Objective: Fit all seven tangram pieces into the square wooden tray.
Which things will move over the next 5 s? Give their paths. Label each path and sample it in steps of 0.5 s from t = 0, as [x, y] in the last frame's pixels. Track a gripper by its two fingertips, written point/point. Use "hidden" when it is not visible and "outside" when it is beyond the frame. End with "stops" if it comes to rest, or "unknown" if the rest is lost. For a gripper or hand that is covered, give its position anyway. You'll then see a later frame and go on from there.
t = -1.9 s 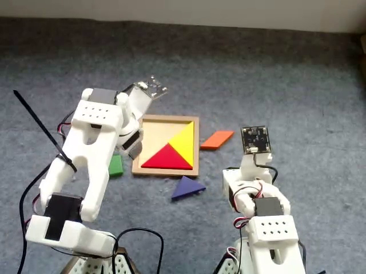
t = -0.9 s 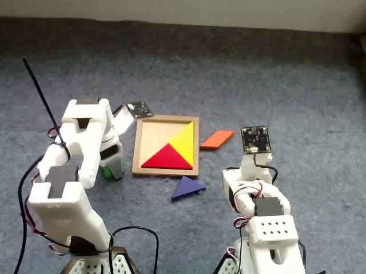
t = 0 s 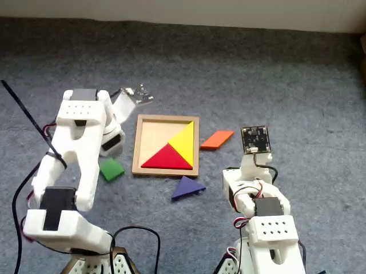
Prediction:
left gripper: [111, 154]/[115, 158] [107, 159]/[124, 173] [105, 165]/[117, 181] [104, 167]/[119, 181] [107, 163]/[120, 175] [112, 159]/[122, 168] [117, 155]/[123, 161] [117, 155]/[124, 162] [110, 161]/[123, 176] [105, 167]/[122, 186] [108, 166]/[122, 180]

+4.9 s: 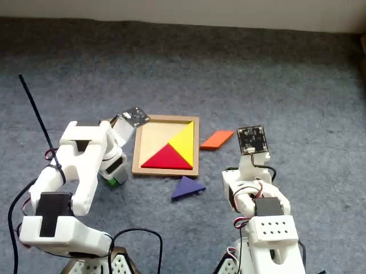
green square piece: [113, 176] [115, 155] [135, 135] [152, 130] [159, 134] [159, 136] [159, 138] stops
left gripper: [108, 170]/[121, 184] [110, 150]/[123, 163] [131, 130]/[144, 144] [148, 125]/[161, 140] [153, 127]/[166, 140] [153, 126]/[163, 137] [153, 125]/[161, 133] [154, 127]/[160, 132] [155, 130]/[159, 133] stops

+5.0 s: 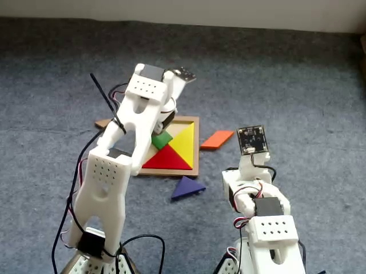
left gripper: [156, 132]/[160, 135] [153, 140]/[157, 143] [153, 138]/[158, 142] [155, 128]/[160, 131] [157, 130]/[162, 133] [163, 132]/[168, 135] [170, 134]/[175, 137] [162, 134]/[166, 137] [153, 135]/[158, 137] [128, 139]/[133, 141] [104, 147]/[115, 150]

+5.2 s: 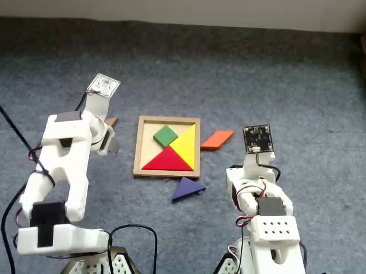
small blue triangle piece: hidden [102, 145] [96, 149] [96, 149] [95, 151] [95, 151] [94, 146] [91, 147] [90, 153] stops
left gripper: [100, 150]/[116, 152] [98, 141]/[114, 148] [100, 142]/[105, 144] [96, 140]/[106, 141] [79, 153]/[115, 152] [79, 152]/[114, 150] [81, 148]/[111, 148] [84, 139]/[101, 142] [77, 134]/[100, 139] [74, 139]/[104, 152] [76, 148]/[103, 165]

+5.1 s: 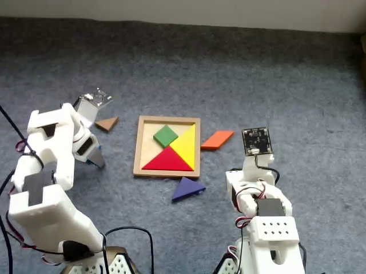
small blue triangle piece: [90, 154] [83, 151] [85, 151] [85, 151] [85, 151] [85, 151] [84, 151] hidden [120, 128] [145, 130] hidden
left gripper: [76, 150]/[102, 168] [81, 146]/[87, 151] [81, 133]/[86, 137] [79, 136]/[91, 145] [77, 139]/[97, 153] [76, 142]/[101, 159] [77, 145]/[95, 159] [76, 145]/[87, 155] [101, 132]/[110, 140] [144, 125]/[154, 133] [172, 130]/[181, 137]

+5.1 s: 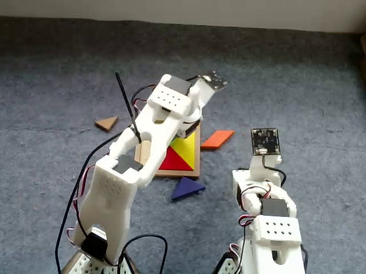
small blue triangle piece: hidden [177, 143] [179, 144] [179, 143] [176, 140] [173, 138] [172, 137] [173, 136] [165, 133] [159, 131] [161, 134]
left gripper: [176, 132]/[185, 138] [173, 135]/[188, 151] [172, 135]/[184, 147] [171, 132]/[181, 142] [173, 127]/[180, 134] [174, 123]/[179, 126] [172, 126]/[177, 129] [170, 131]/[175, 135] [158, 130]/[163, 133] [149, 130]/[154, 132] [153, 134]/[157, 135]

